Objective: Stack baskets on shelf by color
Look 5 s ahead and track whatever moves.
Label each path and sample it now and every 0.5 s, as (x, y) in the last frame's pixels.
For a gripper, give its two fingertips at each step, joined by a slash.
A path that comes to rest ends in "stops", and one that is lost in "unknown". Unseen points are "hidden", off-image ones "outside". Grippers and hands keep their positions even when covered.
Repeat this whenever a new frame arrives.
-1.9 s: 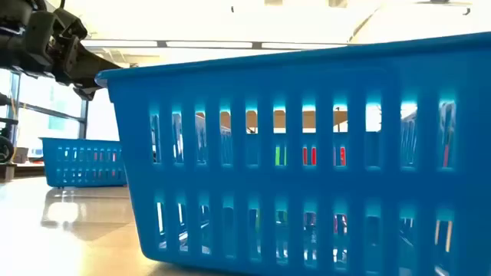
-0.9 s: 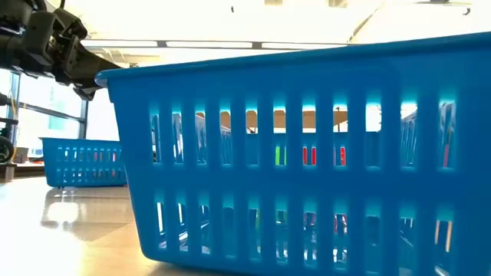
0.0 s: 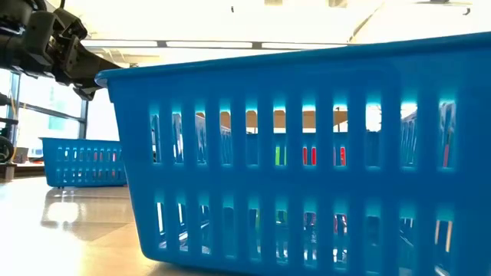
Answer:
robot's right gripper: outside outside outside outside outside outside outside outside outside outside (334, 12)/(338, 27)

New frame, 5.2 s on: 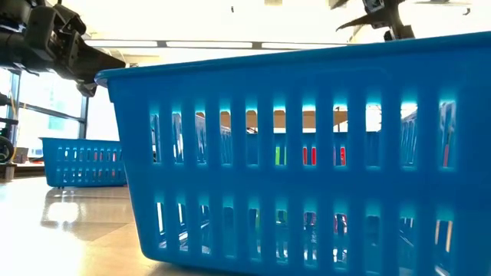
red plastic basket: (327, 162) (327, 162) (327, 162) (327, 162) (327, 162) (327, 160) (324, 134) (320, 96) (318, 67) hidden hidden
robot's right gripper: (327, 13)/(332, 28) (350, 63)/(363, 71) (358, 111)/(373, 115) (368, 147)/(384, 148) (365, 164)/(381, 164) (381, 162)/(382, 162) (374, 131)/(375, 131) (358, 83)/(358, 83) (325, 63)/(325, 63) (323, 60)/(323, 60) (326, 68)/(326, 68)

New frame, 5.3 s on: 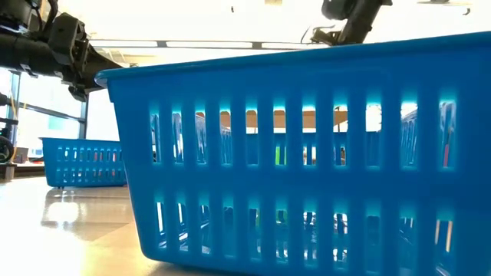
robot's left gripper: (130, 81)/(131, 75) (130, 81)/(131, 74) (130, 81)/(131, 74) (130, 81)/(131, 74) (130, 81)/(131, 74) (131, 71)/(132, 60) (127, 53)/(128, 41) (117, 64)/(124, 53) (100, 95)/(112, 85) (85, 90)/(100, 80) (61, 110)/(80, 102)
robot's right gripper: (329, 83)/(329, 83) (330, 99)/(330, 99) (330, 99)/(330, 99) (329, 103)/(330, 103) (326, 99)/(334, 102) (331, 81)/(339, 85) (329, 64)/(337, 69) (326, 61)/(334, 66) stops

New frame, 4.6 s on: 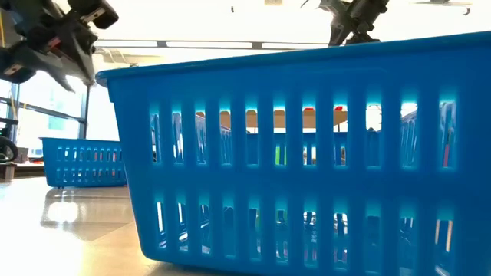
blue plastic basket: (91, 163) (91, 163) (91, 163) (91, 163) (91, 163) (91, 163) (84, 151) (111, 124) (152, 95) (193, 66) (206, 68)
robot's left gripper: (77, 95)/(93, 85) (59, 113)/(78, 106) (48, 123)/(61, 119) (39, 129)/(53, 126) (33, 140)/(55, 137) (40, 154)/(59, 152) (53, 156)/(54, 156) (117, 106)/(117, 105) (170, 68)/(170, 68) (184, 59)/(184, 59) (193, 71)/(193, 71)

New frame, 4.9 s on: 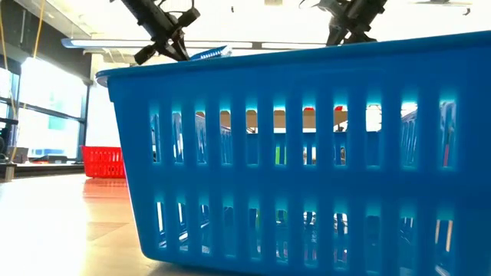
robot's left gripper: (191, 66)/(191, 66) (195, 84)/(195, 84) (188, 92)/(188, 92) (188, 91)/(189, 91) (189, 91)/(190, 91) (187, 92)/(193, 89) (189, 76)/(194, 73) (192, 55)/(196, 51) (174, 57)/(177, 53) (156, 57)/(158, 52) (150, 46)/(152, 40)
robot's right gripper: (323, 59)/(329, 64) (321, 58)/(328, 63) (321, 58)/(328, 63) (321, 57)/(327, 62) (320, 56)/(327, 61) (320, 56)/(326, 61) (320, 54)/(325, 60) (305, 28)/(310, 37) (290, 9)/(293, 21) (270, 9)/(272, 27) (270, 31)/(264, 46)

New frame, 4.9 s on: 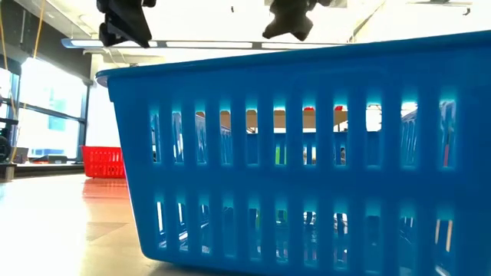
green plastic basket: (255, 163) (255, 163) (255, 163) (254, 158) (251, 136) (248, 70) (259, 44) (268, 60) (268, 73) (269, 84) hidden
robot's right gripper: (271, 18)/(266, 35) (267, 84)/(258, 94) (265, 143)/(258, 145) (263, 154)/(261, 154) (263, 117)/(263, 117) (260, 29)/(260, 29) (268, 26)/(268, 26) (276, 42)/(276, 42) (275, 53)/(275, 53) (274, 67)/(274, 67) (270, 79)/(270, 79)

